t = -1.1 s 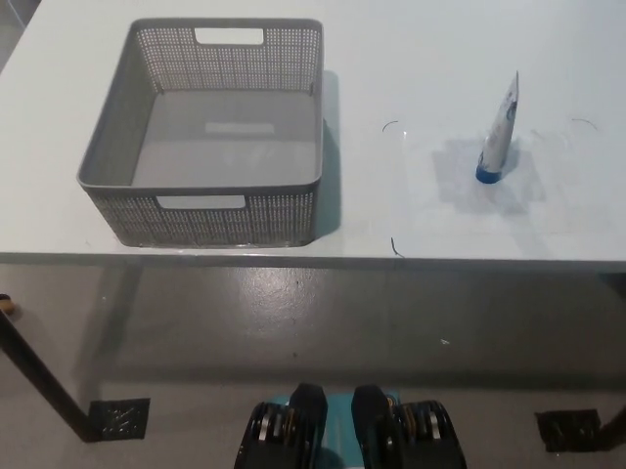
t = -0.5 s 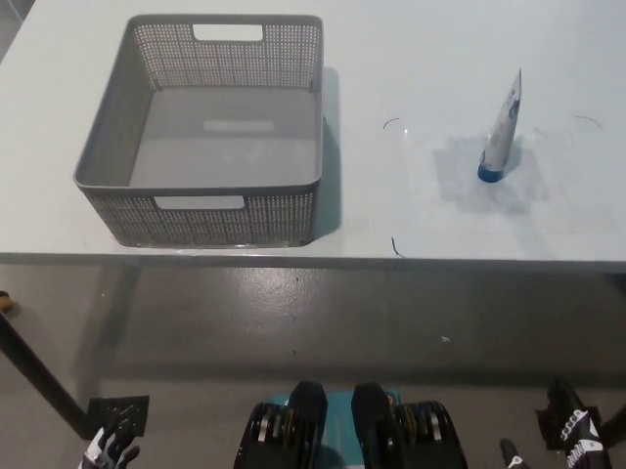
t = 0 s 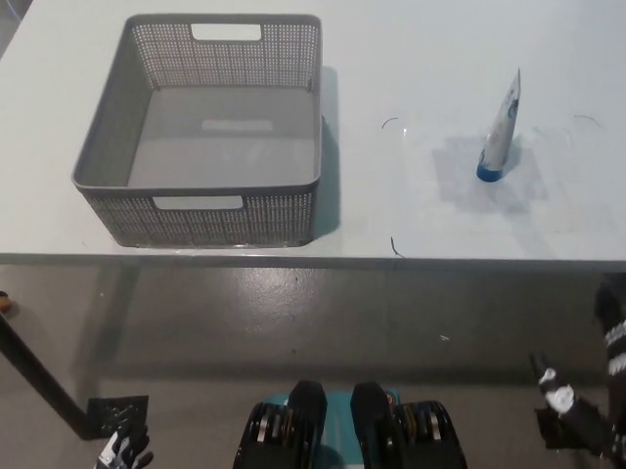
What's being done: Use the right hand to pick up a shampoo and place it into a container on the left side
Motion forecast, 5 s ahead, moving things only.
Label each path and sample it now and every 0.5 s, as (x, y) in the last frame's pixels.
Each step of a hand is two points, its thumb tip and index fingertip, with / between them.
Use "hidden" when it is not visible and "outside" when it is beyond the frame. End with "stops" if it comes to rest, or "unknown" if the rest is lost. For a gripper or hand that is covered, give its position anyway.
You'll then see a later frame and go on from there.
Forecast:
white shampoo tube with blue cap: (500, 133) (500, 133) (504, 131) (503, 131) (503, 131) (506, 130) (514, 129) (524, 128) (474, 48) (330, 55) (291, 105)
left robot hand: (114, 442)/(135, 421) (113, 467)/(133, 450) (117, 467)/(138, 446) (131, 465)/(151, 439) (123, 467)/(143, 447) (126, 467)/(145, 456) (129, 467)/(148, 455) (131, 467)/(150, 450) (144, 458)/(160, 432) (164, 442)/(185, 413) (182, 449)/(202, 422)
right robot hand: (535, 356)/(605, 288) (539, 203)/(624, 125) (485, 143)/(552, 84) (467, 141)/(523, 105) (475, 145)/(527, 115) (496, 111)/(531, 90) (504, 97)/(529, 68) (500, 95)/(526, 50) (456, 0)/(481, 0) (299, 15)/(312, 0) (266, 45)/(248, 27)

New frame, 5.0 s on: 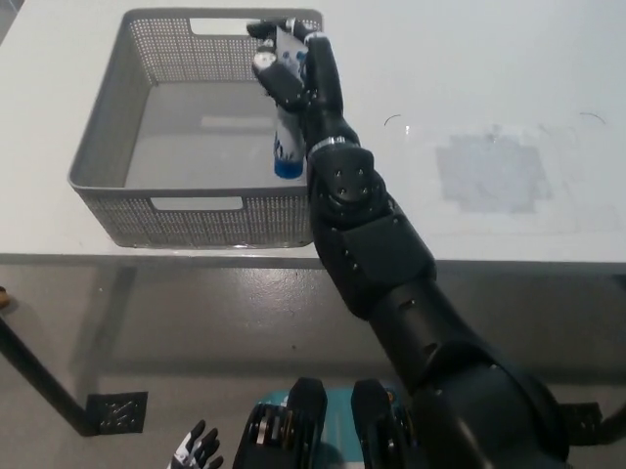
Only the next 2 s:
white shampoo tube with blue cap: (291, 105) (264, 156) (286, 191) (290, 198) (292, 198)
left robot hand: (182, 449)/(202, 422) (185, 450)/(206, 424) (186, 448)/(206, 422) (186, 446)/(207, 420) (176, 428)/(200, 398)
right robot hand: (266, 45)/(248, 27) (241, 47)/(276, 14) (293, 9)/(360, 2) (466, 164)/(538, 96) (504, 319)/(556, 262)

